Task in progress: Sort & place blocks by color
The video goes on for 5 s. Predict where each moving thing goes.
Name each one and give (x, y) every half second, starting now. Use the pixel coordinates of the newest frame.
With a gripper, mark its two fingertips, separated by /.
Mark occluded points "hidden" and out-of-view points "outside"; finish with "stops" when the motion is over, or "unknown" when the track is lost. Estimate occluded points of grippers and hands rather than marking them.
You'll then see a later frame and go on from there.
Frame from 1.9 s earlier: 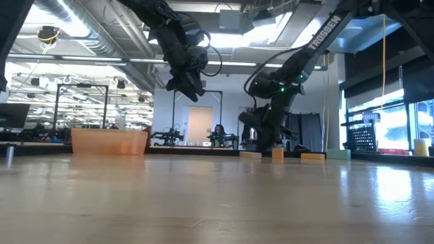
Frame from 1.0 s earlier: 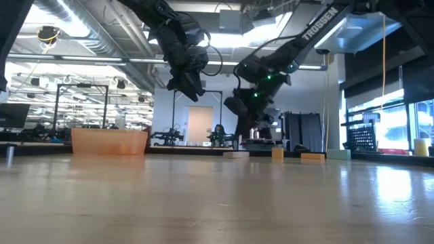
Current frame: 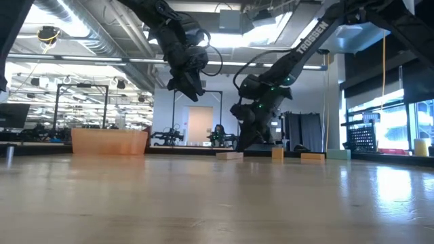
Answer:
robot's left gripper: (198, 100)/(202, 95) (196, 101)/(200, 96) (189, 103)/(192, 98) (184, 103)/(188, 98) (182, 104)/(187, 99) (176, 104)/(181, 100) (171, 106)/(175, 101) (168, 106)/(173, 102) (188, 104)/(195, 99) (201, 104)/(210, 100) (202, 103)/(213, 99)
robot's right gripper: (239, 154)/(239, 154) (234, 149)/(234, 149) (257, 121)/(257, 121) (288, 101)/(288, 101) (286, 90)/(285, 91) (259, 97)/(254, 100) (232, 88)/(228, 90) (234, 96)/(230, 96) (254, 99)/(250, 100) (282, 93)/(276, 98) (274, 93)/(268, 98)

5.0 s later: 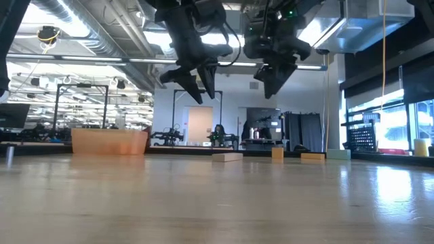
long pale pink block: (228, 157) (228, 157) (228, 157) (228, 157) (228, 157) (229, 157) (233, 157) (227, 121) (219, 76) (214, 35) (223, 18)
robot's left gripper: (202, 103)/(213, 99) (198, 104)/(210, 100) (193, 126)/(206, 125) (203, 125)/(216, 121) (212, 152)/(229, 150) (214, 162)/(232, 162) (216, 167)/(225, 169) (210, 148)/(216, 148) (204, 89)/(208, 85) (205, 40)/(205, 29) (212, 23)/(211, 12)
robot's right gripper: (274, 93)/(268, 98) (254, 91)/(250, 94) (245, 89)/(241, 91) (249, 85)/(244, 88) (263, 31)/(256, 35) (264, 20)/(257, 25) (264, 20)/(257, 25) (263, 20)/(256, 24) (265, 18)/(257, 22) (253, 15)/(245, 12) (254, 15)/(245, 11)

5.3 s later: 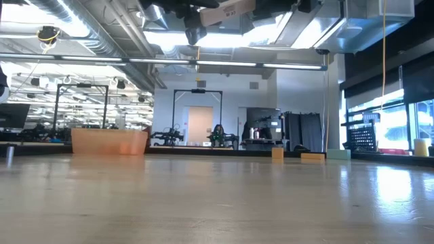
long pale pink block: (228, 12) (229, 12) (228, 13) (227, 14) (228, 17) (236, 21) (277, 17) (328, 9) hidden hidden hidden
robot's left gripper: (220, 17)/(219, 5) (221, 19)/(220, 8) (222, 18)/(221, 7) (220, 22)/(220, 11) (220, 24)/(220, 13) (219, 38)/(220, 24) (212, 53)/(213, 44) (210, 55)/(210, 48) stops
robot's right gripper: (254, 14)/(245, 11) (248, 11)/(239, 8) (237, 17)/(229, 13) (236, 15)/(229, 13) (234, 18)/(230, 16) (237, 20)/(234, 19) (273, 7)/(270, 8) outside outside outside outside

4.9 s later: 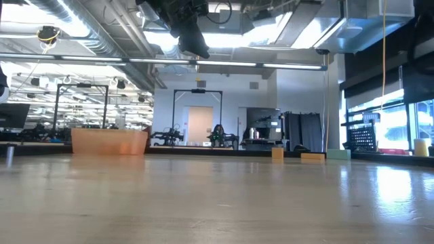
robot's left gripper: (208, 56)/(208, 49) (208, 56)/(208, 49) (208, 56)/(208, 49) (208, 57)/(209, 49) (210, 72)/(213, 66) (206, 81)/(210, 75) stops
robot's right gripper: outside outside outside (340, 37)/(346, 41) (284, 59)/(289, 61) (271, 81)/(274, 83) (269, 89)/(270, 90) (271, 115)/(277, 116) (269, 134)/(275, 133) (271, 142)/(277, 140) (274, 143)/(280, 143)

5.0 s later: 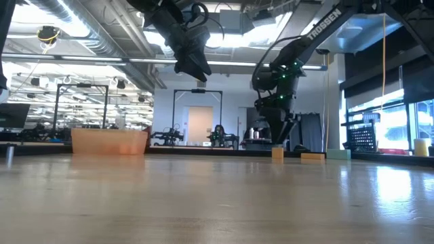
small orange block: (277, 153) (277, 153) (276, 153) (264, 127) (247, 88) (238, 69) (232, 61) (226, 62) (220, 65) (181, 79) (131, 109)
robot's left gripper: (207, 80)/(211, 74) (207, 80)/(211, 74) (204, 82)/(208, 76) (198, 86)/(197, 83) (224, 67)/(219, 68) (233, 57)/(228, 59) (234, 56)/(228, 58) (235, 56)/(230, 58) (229, 63)/(226, 64) (189, 80)/(188, 82) (126, 107)/(131, 107)
robot's right gripper: (274, 143)/(280, 143) (275, 153)/(280, 152) (273, 157)/(276, 157) (257, 131)/(259, 135) (244, 81)/(241, 89) (237, 64)/(233, 73) (233, 55)/(227, 64) (230, 51)/(225, 60) (233, 52)/(225, 68) (249, 85)/(249, 94) (257, 80)/(259, 84)

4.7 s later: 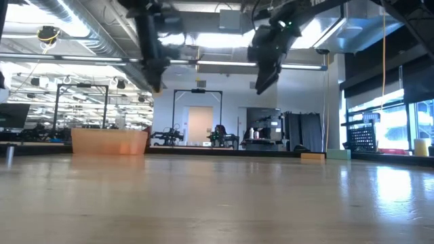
small orange block: (157, 88) (113, 123) (108, 128) hidden hidden hidden hidden hidden hidden hidden hidden
robot's left gripper: (159, 90)/(160, 92) (114, 123)/(120, 124) (109, 128)/(115, 130) (109, 127)/(120, 131) (135, 117)/(147, 116) (161, 94)/(170, 88) (166, 92)/(176, 86) stops
robot's right gripper: (256, 89)/(258, 94) (257, 76)/(258, 80) (256, 76)/(258, 80) (259, 76)/(261, 81) (280, 109)/(291, 111) (297, 129)/(311, 130) (289, 130)/(304, 132) (275, 127)/(289, 130) (289, 129)/(302, 131) (304, 143)/(316, 144) (306, 154)/(319, 154)

